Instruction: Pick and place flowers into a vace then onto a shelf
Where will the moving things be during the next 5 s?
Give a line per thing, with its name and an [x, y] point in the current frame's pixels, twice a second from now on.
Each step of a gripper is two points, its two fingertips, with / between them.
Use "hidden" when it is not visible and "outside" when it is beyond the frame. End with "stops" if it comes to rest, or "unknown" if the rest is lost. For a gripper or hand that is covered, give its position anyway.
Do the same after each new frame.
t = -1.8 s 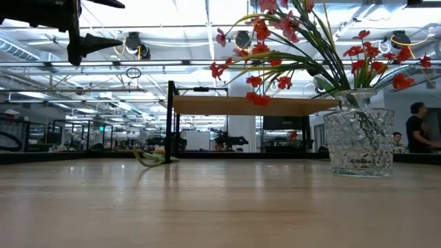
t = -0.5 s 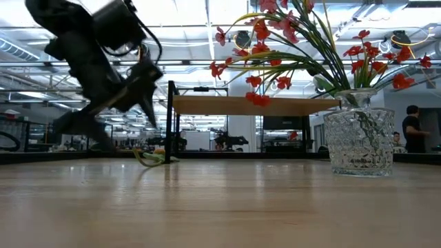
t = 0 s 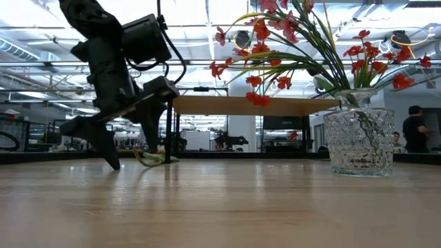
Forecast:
peach tulip with green stem: [154, 157] [141, 158] [157, 129] [161, 110] [163, 158] [163, 158] [164, 158] [162, 157] [153, 151] [130, 115] [124, 43]
robot's left gripper: [113, 176]/[149, 162] [127, 171]/[128, 170] [113, 109]/[113, 108] outside [126, 8]/[126, 5] [149, 105]/[168, 86] [161, 163]/[186, 148] [160, 174]/[178, 169] [156, 172]/[160, 172] [144, 122]/[144, 122] [143, 28]/[143, 28]

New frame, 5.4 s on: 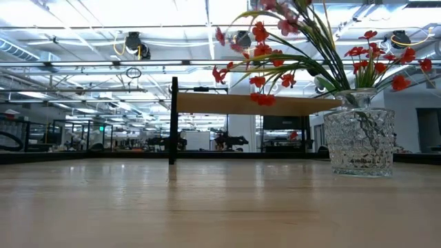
robot's left gripper: outside outside outside outside outside outside [181, 8]/outside [161, 43]/[167, 18] [156, 56]/[165, 33] [159, 55]/[169, 32] [160, 55]/[172, 33]

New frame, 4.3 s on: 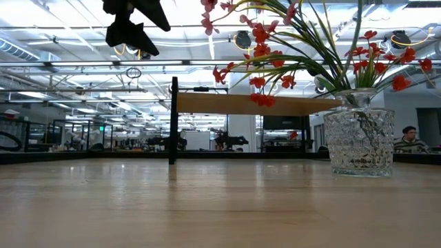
peach tulip with green stem: [359, 6] [358, 9] [357, 12] [360, 27] [363, 41] [366, 47] [367, 49] [366, 53] [360, 61] [357, 65] [357, 65]
round cut-glass vase: [359, 135] [359, 135] [359, 135] [380, 134] [402, 133] stops
bunch of red and pink flowers: [290, 54] [290, 54] [290, 54] [313, 53] [337, 53] [347, 55] [352, 56] stops
robot's left gripper: [159, 55]/[169, 31] [160, 55]/[171, 32] [160, 55]/[172, 33] [160, 55]/[172, 33] [160, 55]/[172, 33] [161, 55]/[172, 34] [161, 56]/[172, 35] [162, 58]/[174, 39] [162, 58]/[173, 37] [167, 45]/[171, 16] [208, 76]/[220, 39]
robot's right gripper: outside outside outside outside [322, 47]/[322, 47] [328, 15]/[328, 16] [339, 23]/[339, 23] [339, 13]/[341, 27] outside/[358, 12] outside outside

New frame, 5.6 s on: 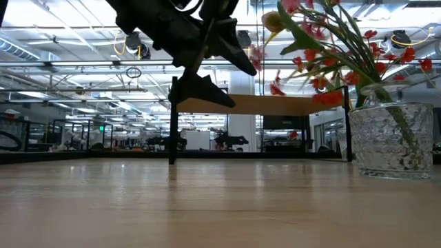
peach tulip with green stem: [345, 65] [342, 66] [338, 66] [338, 68] [323, 76] [316, 79] [324, 74] [334, 48] [333, 59] [332, 70] [331, 70]
round cut-glass vase: [390, 134] [388, 134] [387, 134] [385, 132] [367, 129] [354, 127] [365, 128] [347, 128] [339, 128] [330, 129] [325, 132]
bunch of red and pink flowers: [336, 57] [334, 57] [333, 58] [336, 59] [314, 68] [301, 72] [313, 63] [360, 38] [357, 42] [354, 46] [349, 49]
robot's left gripper: [233, 104]/[252, 73] [237, 105]/[256, 77] [249, 124]/[270, 92] [269, 115]/[288, 78] [268, 116]/[287, 81] [266, 118]/[286, 83] [309, 130]/[332, 86] [327, 108]/[352, 59] [331, 108]/[347, 79] [333, 101]/[343, 82] [333, 94]/[342, 77]
robot's right gripper: outside [440, 87]/[429, 111] [394, 76]/[390, 95] [380, 87]/[378, 104] [363, 95]/[363, 112] [349, 95]/[348, 105] [356, 98]/[349, 110] [335, 101]/[332, 115] [321, 107]/[320, 122] [314, 98]/[312, 114] [308, 96]/[307, 111]

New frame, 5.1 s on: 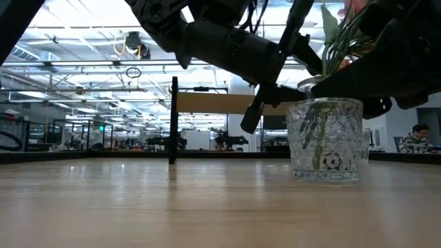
peach tulip with green stem: [331, 69] [328, 70] [320, 70] [313, 74] [305, 79] [293, 49] [277, 3] [238, 2] [226, 31] [219, 45] [213, 52]
round cut-glass vase: [325, 132] [321, 134] [315, 134] [314, 135] [318, 133] [304, 90] [282, 22] [236, 19] [214, 61] [207, 75] [202, 81]
bunch of red and pink flowers: [347, 50] [341, 50] [336, 50] [330, 52] [327, 53] [313, 33] [287, 1] [258, 1] [247, 19] [236, 34] [230, 40]
robot's left gripper: [333, 94]/[342, 77] [263, 115]/[273, 105] [268, 110]/[279, 96] [283, 102]/[294, 88] [278, 101]/[283, 95] [235, 57]/[238, 52] [193, 59]/[197, 56] [172, 87]/[174, 85] [179, 75]/[180, 72] [173, 79]/[174, 76] [170, 80]/[172, 77]
robot's right gripper: [308, 96]/[307, 111] [308, 99]/[308, 113] [300, 99]/[301, 114] [286, 96]/[288, 112] [284, 102]/[288, 119] [278, 45]/[283, 67] outside/[268, 16] [219, 2]/[232, 16] [199, 47]/[212, 57] [194, 61]/[205, 70] [189, 71]/[200, 81]

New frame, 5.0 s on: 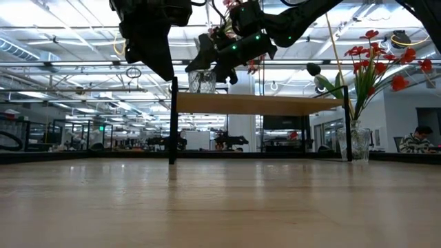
peach tulip with green stem: [213, 52] [213, 52] [214, 52] [214, 52] [216, 52] [223, 52] [229, 52] [230, 52] [232, 52] [242, 59] [243, 70]
round cut-glass vase: [202, 81] [202, 80] [202, 80] [202, 80] [203, 80] [210, 79] [213, 78] [213, 78] [212, 78] [212, 78] [199, 77]
bunch of red and pink flowers: [230, 40] [230, 40] [232, 40] [233, 40] [235, 40] [243, 39] [249, 39] [252, 40] [254, 41] [269, 52] [267, 65]
robot's left gripper: [170, 80]/[172, 77] [170, 80]/[172, 77] [170, 80]/[172, 77] [170, 80]/[171, 77] [170, 80]/[171, 77] [171, 79]/[172, 76] [181, 73]/[182, 70] [183, 70]/[184, 67] stops
robot's right gripper: [189, 71]/[200, 81] [187, 69]/[201, 82] [185, 70]/[200, 82] [186, 71]/[203, 81] [185, 66]/[202, 76] [182, 64]/[201, 75] [200, 64]/[220, 72] [200, 64]/[221, 75] [198, 64]/[219, 73] [209, 70]/[233, 73] [201, 62]/[223, 67]

